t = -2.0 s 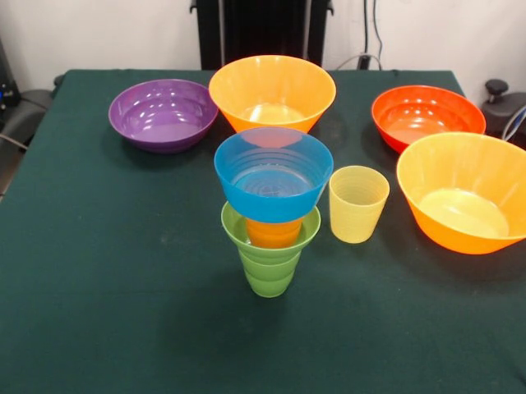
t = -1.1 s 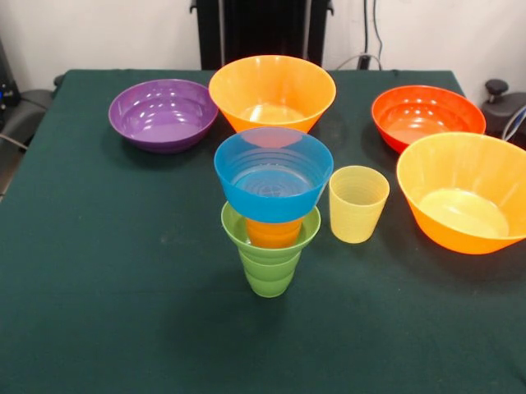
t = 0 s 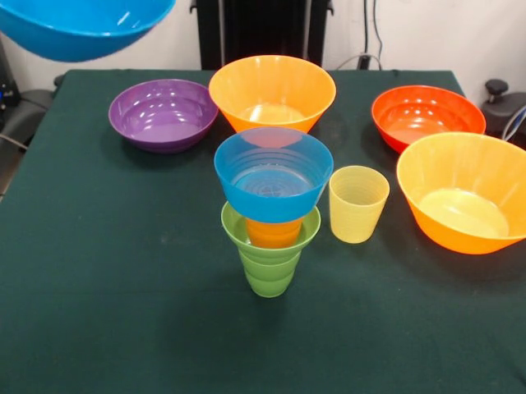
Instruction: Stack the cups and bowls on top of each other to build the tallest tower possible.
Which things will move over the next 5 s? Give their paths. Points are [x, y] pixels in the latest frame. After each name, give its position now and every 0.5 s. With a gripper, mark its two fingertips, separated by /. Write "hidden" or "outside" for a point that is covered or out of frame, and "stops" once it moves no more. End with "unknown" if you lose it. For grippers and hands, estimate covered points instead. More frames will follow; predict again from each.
large blue bowl: [72, 0] [66, 23] [56, 31] [48, 44] [44, 59] [59, 73] [86, 82] [105, 82] [113, 76] [113, 62] [125, 63]

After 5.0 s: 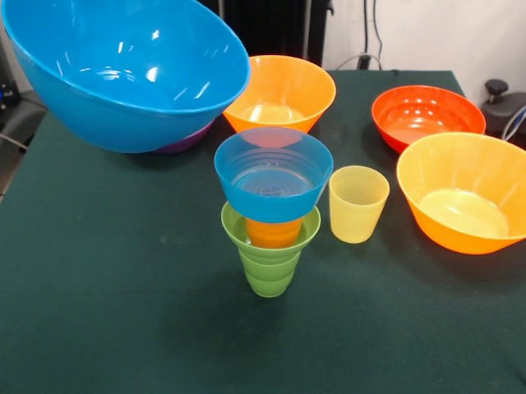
large blue bowl: [125, 63] [152, 57] [195, 59] [244, 77] [275, 86] [300, 85] [335, 80] [353, 80] [346, 78] [346, 76] [361, 75]
gripper: outside outside outside outside [178, 11]/[178, 11] [201, 11]/[201, 11] [240, 10]/[240, 10] [265, 12]/[265, 12] [258, 13]/[258, 13] [262, 14]/[262, 14] [278, 18]/[278, 18]

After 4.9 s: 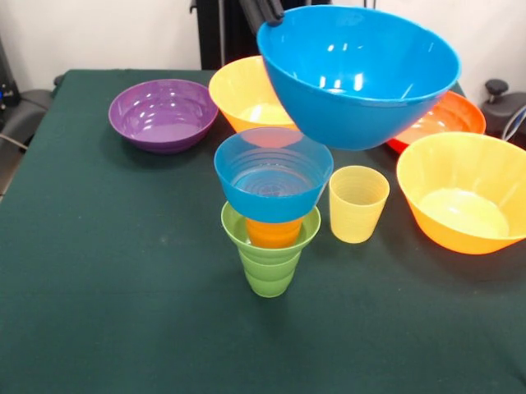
large blue bowl: [358, 76] [373, 73] [358, 69] [317, 56] [287, 49] [288, 56] [294, 63] [280, 66] [256, 66] [258, 67] [265, 69]
gripper: [271, 18]/[271, 18] [292, 18]/[292, 18] [279, 16]/[279, 16] outside outside outside [222, 6]/[222, 6] [212, 11]/[212, 11] [188, 9]/[188, 9] [188, 9]/[188, 9] [197, 15]/[197, 15]

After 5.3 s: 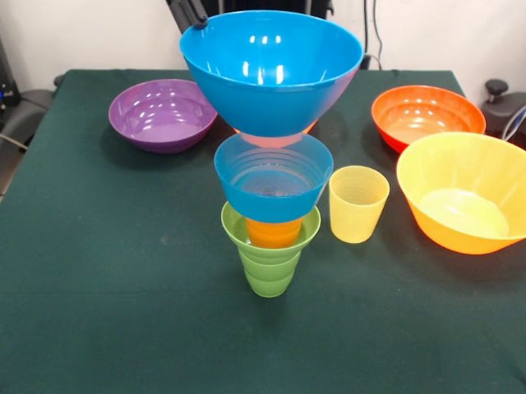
large blue bowl: [271, 71] [277, 75] [276, 77] [269, 81] [259, 90] [248, 103] [251, 108] [252, 111] [248, 115] [256, 123] [268, 132]
gripper: [204, 18]/[204, 18] [210, 22]/[210, 22] [211, 25]/[211, 25] [207, 28]/[207, 28] [193, 34]/[193, 34] [180, 46]/[180, 46] [183, 51]/[183, 51] [182, 55]/[182, 55] [180, 59]/[180, 59] [185, 63]/[185, 63] [206, 80]/[206, 80]

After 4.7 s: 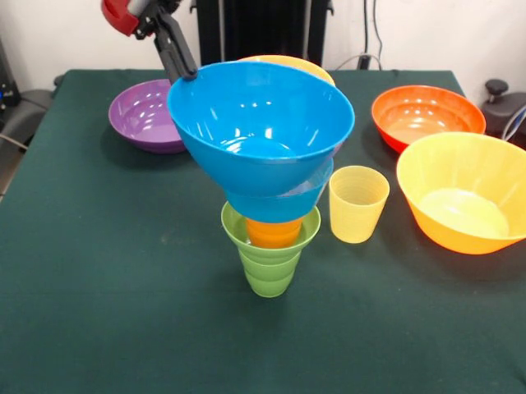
large blue bowl: [261, 127] [274, 135] [271, 140] [267, 140] [263, 136] [260, 136] [253, 137] [278, 138] [287, 136] [285, 133] [269, 132]
gripper: [191, 70]/[191, 70] [211, 82]/[211, 82] [205, 84]/[205, 84] [201, 86]/[201, 86] [200, 84]/[200, 84] [195, 84]/[195, 84] [189, 83]/[189, 83] [208, 81]/[208, 81] [224, 80]/[224, 80] [225, 78]/[225, 78] [206, 76]/[206, 76]

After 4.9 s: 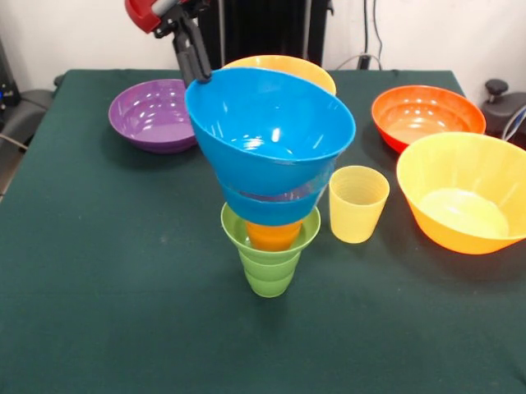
large blue bowl: [270, 130] [265, 136] [265, 141] [284, 141] [287, 140] [280, 139] stops
gripper: [211, 76]/[211, 76] [197, 81]/[197, 81] [203, 87]/[203, 87] [222, 87]/[222, 87] [229, 87]/[229, 87] [220, 85]/[220, 85] [220, 74]/[197, 91] [223, 71]/[199, 90] [211, 43]/[186, 65] outside outside

